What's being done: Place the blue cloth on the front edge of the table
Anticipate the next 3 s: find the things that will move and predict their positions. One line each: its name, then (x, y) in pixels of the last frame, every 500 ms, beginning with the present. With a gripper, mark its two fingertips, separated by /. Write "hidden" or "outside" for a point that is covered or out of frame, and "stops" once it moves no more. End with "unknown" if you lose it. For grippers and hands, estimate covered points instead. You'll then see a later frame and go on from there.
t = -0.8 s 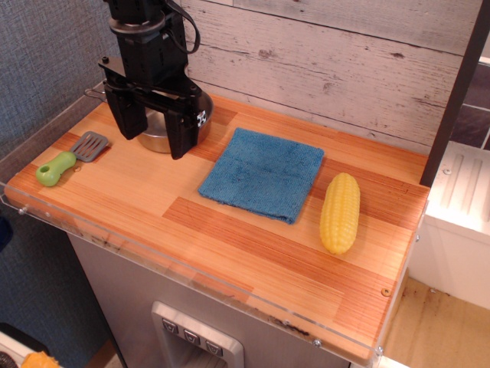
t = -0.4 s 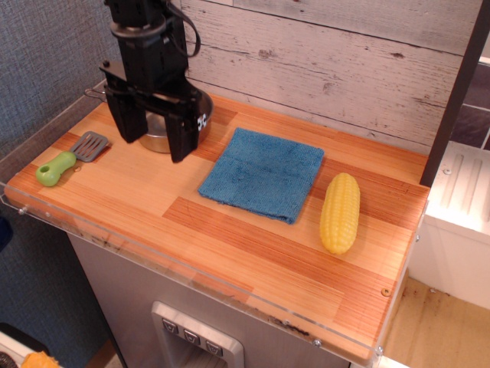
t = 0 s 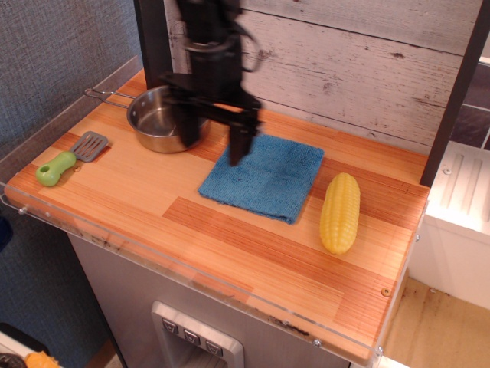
blue cloth: (262, 174) (262, 174) (262, 174) (254, 183) (217, 224) (215, 229) (213, 232)
black robot gripper: (189, 146)/(234, 165) (200, 157)/(244, 176) (211, 169)/(255, 187) (207, 182)/(250, 202) (169, 218)/(211, 244) (166, 220)/(209, 247) (165, 222)/(207, 248)

